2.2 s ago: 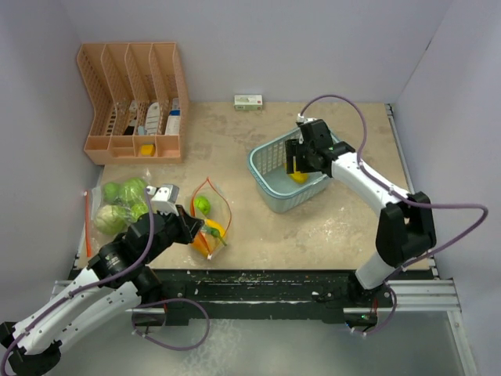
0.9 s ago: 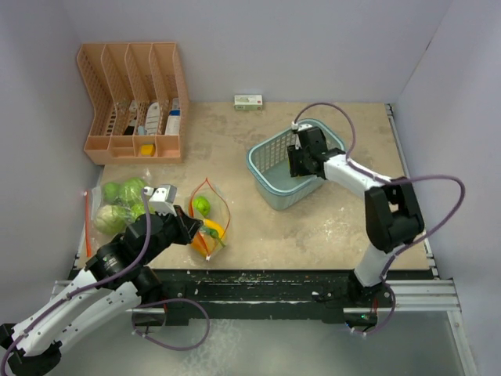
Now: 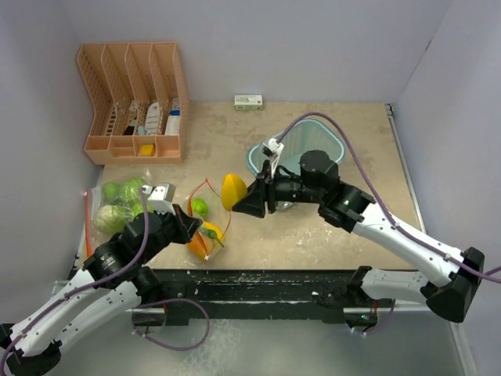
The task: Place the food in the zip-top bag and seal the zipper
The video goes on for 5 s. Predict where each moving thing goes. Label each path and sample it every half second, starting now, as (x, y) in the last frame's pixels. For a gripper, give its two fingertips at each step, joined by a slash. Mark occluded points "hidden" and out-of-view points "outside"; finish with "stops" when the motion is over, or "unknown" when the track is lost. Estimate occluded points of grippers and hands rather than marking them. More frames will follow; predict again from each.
yellow star fruit: (233, 192) (207, 221) (206, 221) (210, 223) (211, 225) (227, 215) (228, 201) (223, 188) (217, 174) (217, 172) (218, 180)
clear zip-top bag with red zipper: (208, 220) (207, 221) (204, 223) (204, 224) (205, 225) (219, 213) (219, 199) (213, 186) (207, 172) (206, 169) (208, 177)
green lime: (200, 208) (198, 207) (194, 210) (194, 212) (194, 213) (211, 206) (214, 192) (211, 177) (208, 162) (210, 159) (211, 166)
orange pepper: (197, 245) (197, 246) (194, 249) (193, 251) (195, 252) (228, 233) (235, 218) (231, 205) (226, 192) (225, 191) (223, 200)
green chili pepper: (210, 234) (210, 235) (208, 236) (210, 236) (215, 233) (224, 225) (222, 213) (216, 199) (210, 185) (209, 182) (210, 187)
robot's left gripper: (201, 220)/(201, 220) (201, 220)/(201, 220) (198, 221)/(198, 221) (199, 220)/(199, 220) (199, 218)/(199, 218) (202, 214)/(209, 216) (198, 226)/(209, 243) (208, 223)/(220, 234) (213, 209)/(227, 214) (208, 190)/(223, 192) (217, 189)/(218, 189)
robot's right gripper: (233, 206)/(238, 198) (206, 231)/(218, 221) (212, 209)/(234, 195) (221, 224)/(242, 213) (222, 222)/(226, 219) (225, 198)/(225, 198) (217, 180)/(217, 180) (217, 153)/(217, 153) (213, 148)/(213, 148) stops

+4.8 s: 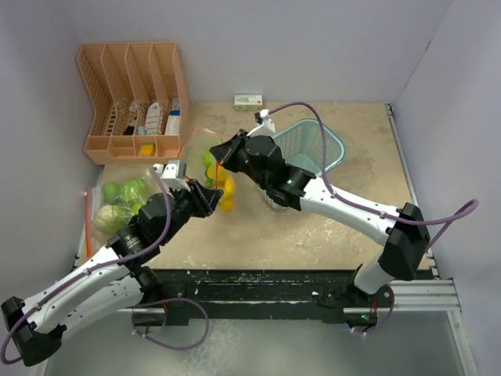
yellow star fruit: (217, 173) (219, 194) (222, 214) (224, 235) (229, 246) (225, 241) (224, 242) (220, 246) (213, 248) (211, 250) (216, 259)
clear zip-top bag with red zipper: (207, 170) (212, 190) (217, 210) (221, 231) (223, 244) (217, 236) (215, 235) (210, 238) (204, 240) (202, 243) (206, 248)
green lime: (211, 160) (212, 180) (214, 200) (216, 220) (221, 231) (222, 224) (222, 223) (218, 229) hidden hidden hidden
orange pepper: (225, 193) (220, 216) (215, 240) (211, 263) (213, 270) (202, 262) (202, 255) (199, 255) (192, 258) stops
green chili pepper: (209, 181) (211, 201) (213, 220) (214, 240) (215, 247) (207, 236) (204, 234) (201, 237) (197, 239) hidden hidden
robot's left gripper: (215, 190)/(221, 190) (214, 187)/(214, 187) (209, 207)/(209, 207) (223, 245)/(223, 245) (225, 247)/(225, 247) (196, 238)/(196, 238) (194, 246)/(194, 246) (191, 248)/(191, 248) stops
robot's right gripper: (212, 149)/(212, 149) (226, 155)/(226, 155) (248, 185)/(256, 183) (237, 203)/(244, 194) (226, 205)/(234, 198) (250, 193)/(260, 186) (229, 223)/(233, 210) (203, 244)/(205, 228) (195, 251)/(196, 233) (185, 250)/(185, 241) (184, 247)/(184, 246)

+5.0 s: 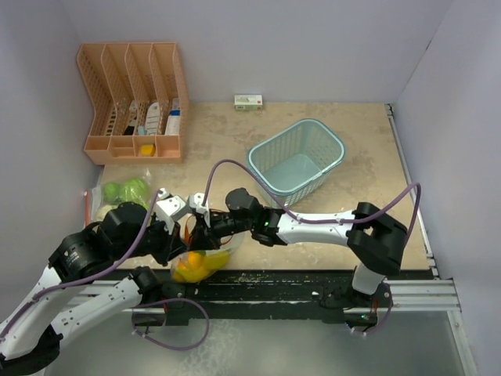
yellow star fruit: (216, 259) (215, 260) (214, 260) (214, 259) (216, 258) (218, 256) (219, 255) (216, 249) (212, 244) (220, 242) (229, 265)
clear zip-top bag with red zipper: (206, 248) (206, 247) (206, 247) (207, 246) (208, 246) (209, 246) (209, 245) (206, 236) (204, 227) (221, 224) (227, 243)
green lime: hidden hidden hidden (225, 236) hidden hidden hidden hidden (224, 236) (237, 243) (246, 267)
orange pepper: (192, 262) (191, 260) (189, 257) (190, 255) (193, 255) (196, 255) (197, 254) (194, 248) (190, 241) (195, 227) (202, 259)
green chili pepper: hidden hidden hidden hidden hidden hidden (195, 239) (196, 230) (196, 221) (211, 211) (217, 235)
robot's left gripper: (189, 247)/(189, 247) (178, 242)/(178, 242) (177, 238)/(177, 238) (178, 241)/(178, 241) (179, 240)/(179, 240) (183, 241)/(183, 241) (188, 242)/(188, 242) (187, 241)/(187, 241) (177, 231)/(190, 246) (163, 224)/(180, 251) (181, 216)/(194, 243)
robot's right gripper: (184, 248)/(184, 247) (183, 254)/(183, 252) (195, 268)/(192, 237) (181, 240)/(182, 234) (193, 236)/(196, 226) (194, 243)/(193, 224) (196, 245)/(193, 221) (197, 250)/(195, 238) (197, 226)/(197, 226) (201, 210)/(201, 210) (212, 232)/(212, 232)

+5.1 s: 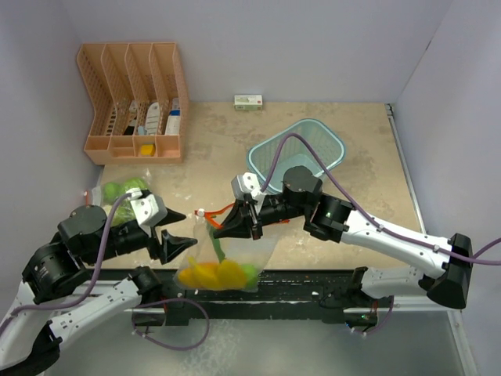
yellow star fruit: (231, 274) (231, 268) (235, 273) (239, 275) (242, 275) (237, 264) (226, 245) stops
clear zip-top bag with red zipper: (227, 251) (224, 247) (228, 250) (235, 253) (240, 254) (232, 248) (219, 237) (216, 244) stops
green lime: (248, 275) (246, 265) (250, 269) (256, 272) (259, 273) (249, 260) (229, 235) stops
orange pepper: (204, 273) (202, 263) (206, 267) (211, 267) (215, 265) (210, 255) (200, 255) stops
green chili pepper: (217, 245) (216, 242) (220, 245) (226, 245) (231, 245) (225, 241) (215, 238) stops
robot's left gripper: (187, 217)/(197, 239) (194, 215)/(202, 233) (209, 221)/(213, 236) (215, 220)/(219, 235) (224, 234)/(224, 234) (207, 230)/(207, 230) (216, 229)/(216, 229) stops
robot's right gripper: (213, 234)/(213, 234) (215, 242)/(215, 242) (221, 246)/(221, 246) (221, 247)/(221, 247) (221, 247)/(221, 247) (222, 246)/(220, 240) (232, 243)/(230, 213) (214, 241)/(211, 221) (205, 230)/(203, 222) (206, 227)/(206, 222) (209, 225)/(208, 220)

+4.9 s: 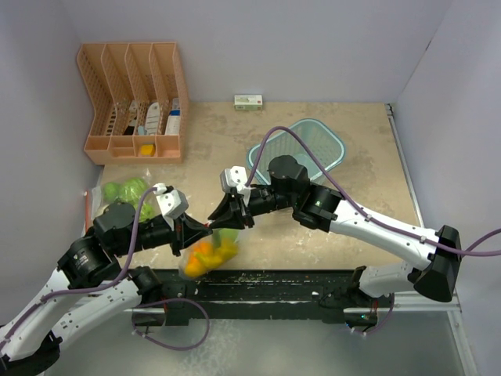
yellow star fruit: (225, 249) (224, 250) (216, 255) (218, 260) (228, 257) (238, 252) (241, 248) (222, 244) (203, 239) (210, 226) (217, 226)
clear zip-top bag with red zipper: (214, 244) (214, 243) (214, 242) (217, 244) (225, 243) (235, 240) (237, 238) (215, 234) (197, 229) (201, 216) (213, 223)
green lime: (228, 235) (227, 237) (223, 248) (225, 253) (236, 251) (249, 246) (253, 242) (236, 234) (218, 227) (219, 214) (218, 211)
orange pepper: (200, 254) (198, 253) (188, 255) (191, 259) (201, 256) (213, 250) (215, 245) (196, 244) (176, 241) (186, 236) (194, 238)
green chili pepper: (215, 238) (214, 238) (204, 237) (204, 239) (209, 240) (217, 238) (218, 236) (197, 233) (176, 232) (183, 225) (199, 231)
robot's left gripper: (213, 230)/(213, 230) (212, 231)/(212, 231) (197, 225)/(197, 225) (151, 212)/(151, 212) (194, 204)/(206, 227) (222, 216)/(229, 236) (233, 230)/(233, 230) (204, 217)/(204, 217) (178, 215)/(178, 215) (184, 203)/(184, 203) (180, 171)/(210, 181)
robot's right gripper: (209, 225)/(208, 220) (209, 225)/(209, 224) (220, 215)/(220, 215) (233, 215)/(233, 214) (233, 222)/(233, 222) (233, 221)/(233, 220) (233, 221)/(233, 221) (238, 210)/(238, 210) (246, 200)/(246, 200) (247, 198)/(264, 174) (256, 185)/(280, 170)

